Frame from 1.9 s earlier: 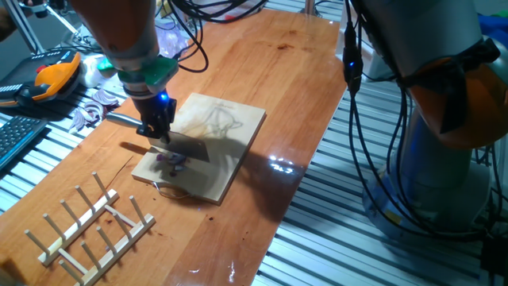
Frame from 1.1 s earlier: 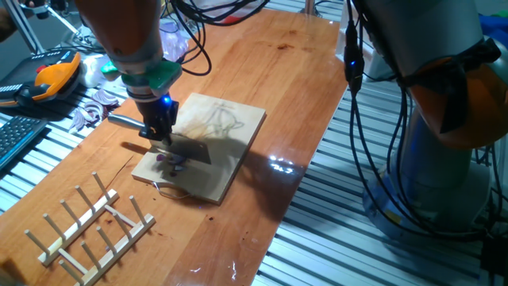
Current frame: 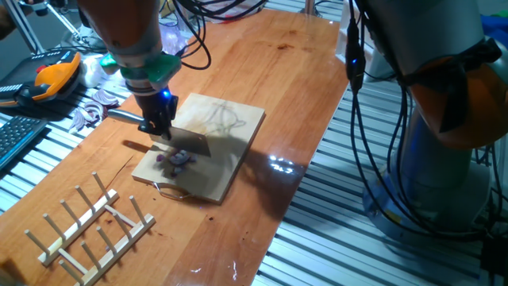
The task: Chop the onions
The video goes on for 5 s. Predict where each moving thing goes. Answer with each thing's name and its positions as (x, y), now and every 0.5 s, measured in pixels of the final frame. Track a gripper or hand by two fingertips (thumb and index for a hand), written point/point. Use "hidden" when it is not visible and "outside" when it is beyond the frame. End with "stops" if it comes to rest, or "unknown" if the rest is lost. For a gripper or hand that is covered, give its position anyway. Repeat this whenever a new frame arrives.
steel cleaver: (167, 135) (170, 133) (171, 139) (175, 139) (179, 137) (178, 138) (178, 139) (180, 139) (183, 140) (185, 142) (188, 146)
gripper: (165, 139)/(166, 138) (168, 136)/(168, 136) (169, 142)/(169, 142) (172, 143)/(172, 143) (177, 141)/(177, 140) (177, 141)/(177, 141) (177, 142)/(177, 141) (177, 142)/(178, 141) (177, 142)/(178, 141) (185, 147)/(186, 146) (187, 150)/(187, 149)

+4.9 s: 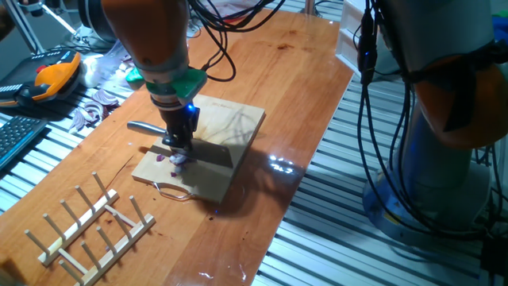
steel cleaver: (188, 146) (187, 145) (183, 134) (187, 141) (189, 143) (184, 136) (183, 140) (184, 147) (181, 142) (182, 145) (182, 147)
gripper: (187, 149)/(187, 149) (186, 152)/(186, 151) (181, 139)/(182, 139) (185, 145)/(186, 145) (187, 149)/(188, 149) (182, 139)/(182, 139) (181, 149)/(182, 148) (183, 154)/(184, 153) (180, 144)/(180, 143) (180, 152)/(181, 152) (181, 157)/(182, 156)

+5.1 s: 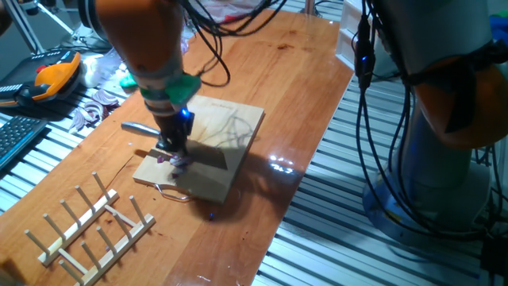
steel cleaver: (183, 148) (182, 149) (182, 149) (182, 145) (182, 123) (181, 121) (180, 118) (179, 116) (180, 112) (181, 108) (182, 106)
human hand: outside outside outside outside outside outside outside outside outside (131, 107)/(151, 108) (157, 112)/(171, 112)
gripper: (181, 154)/(182, 154) (179, 153)/(179, 152) (179, 158)/(180, 158) (180, 155)/(181, 155) (180, 130)/(180, 130) (180, 130)/(180, 129) (178, 127)/(179, 126) (177, 124)/(178, 123) (177, 120)/(178, 120) (177, 112)/(178, 112) (178, 112)/(178, 112)

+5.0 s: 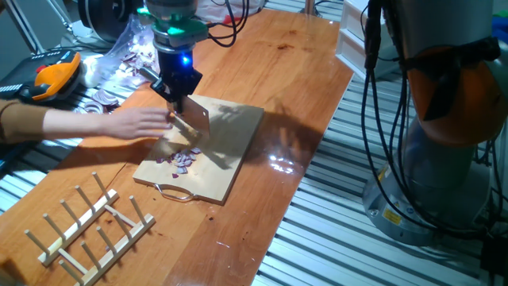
human hand: (157, 112)/(171, 112) (151, 120)/(160, 121) (145, 128)/(150, 130) (121, 125)/(125, 130) (86, 116)/(90, 123) (94, 109)/(99, 113) (113, 102)/(120, 103) (164, 112)/(176, 112) (168, 111)/(183, 113) (169, 114)/(184, 119) outside

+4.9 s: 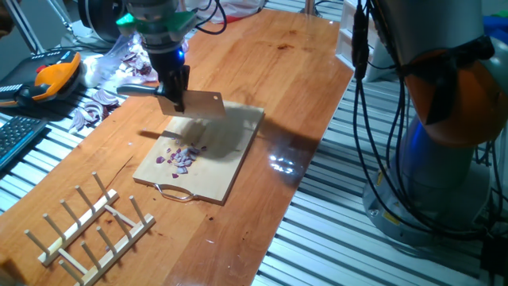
steel cleaver: (179, 101) (180, 104) (180, 106) (179, 107) (179, 107) (171, 107) (153, 110) (139, 125) (127, 146) (114, 167) (112, 172)
gripper: (179, 111)/(180, 110) (179, 114)/(179, 114) (178, 116)/(179, 116) (178, 116)/(179, 116) (178, 116)/(178, 116) (171, 115)/(171, 115) (150, 113)/(150, 113) (138, 127)/(139, 127) (130, 151)/(131, 150) (110, 168)/(111, 167) (106, 172)/(107, 171)

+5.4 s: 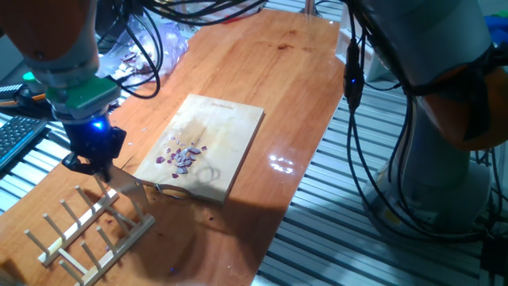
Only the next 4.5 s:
steel cleaver: (110, 176) (109, 180) (107, 180) (115, 174) (114, 179) (115, 185) (113, 187) (112, 189) (111, 193) (108, 196)
wooden peg rack: (93, 234) (93, 234) (94, 233) (102, 226) stops
gripper: (105, 176)/(106, 175) (105, 185)/(106, 184) (105, 185)/(106, 184) (112, 173)/(113, 172) (114, 174)/(115, 173) (112, 183)/(113, 182) (112, 189)/(112, 189) (111, 191)/(112, 190) (109, 194)/(115, 188) (101, 195)/(117, 179)

